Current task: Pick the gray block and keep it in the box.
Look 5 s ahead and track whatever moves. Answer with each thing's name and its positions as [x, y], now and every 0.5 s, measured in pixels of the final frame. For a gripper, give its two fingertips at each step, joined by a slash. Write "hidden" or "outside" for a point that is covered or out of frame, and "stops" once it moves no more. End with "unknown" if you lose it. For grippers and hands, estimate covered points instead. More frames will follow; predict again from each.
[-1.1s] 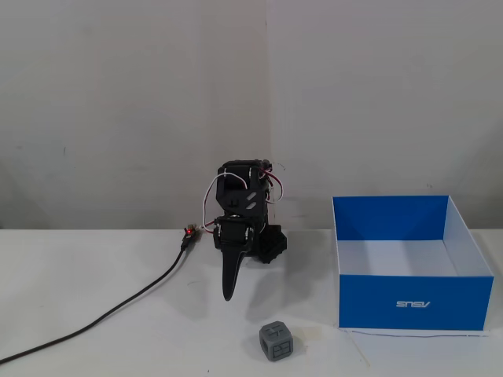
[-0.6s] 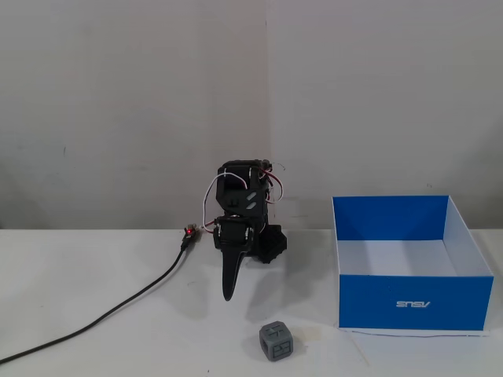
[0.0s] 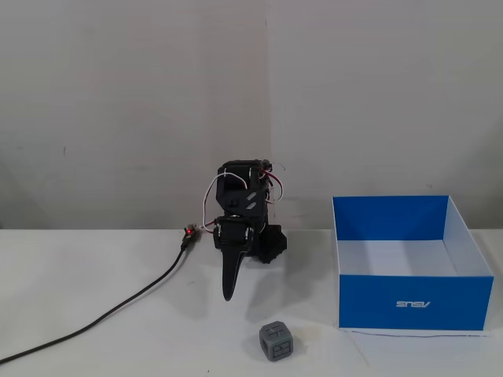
gray block: [276, 341] [276, 341] [276, 341] [276, 341] [276, 341] [276, 341] [276, 341] [276, 341] [273, 338] [310, 296] [374, 229]
gripper: [233, 304]/[233, 304] [233, 304]/[233, 304] [233, 304]/[233, 304] [249, 303]/[249, 303] [255, 298]/[255, 298] [267, 302]/[268, 303] [276, 318]/[288, 330] [276, 331]/[288, 347] [271, 339]/[279, 351] [286, 321]/[295, 331] [368, 241]/[384, 240]

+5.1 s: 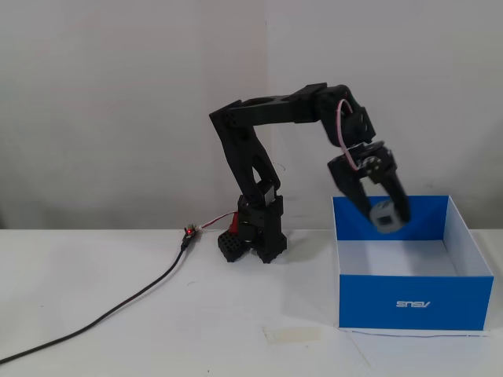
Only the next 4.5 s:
gray block: [387, 216] [420, 244] [438, 276] stops
gripper: [380, 230]/[397, 228] [394, 238]/[427, 236] [361, 234]/[361, 234] [241, 276]/[241, 276] [232, 297]/[232, 297] [237, 303]/[237, 303] stops

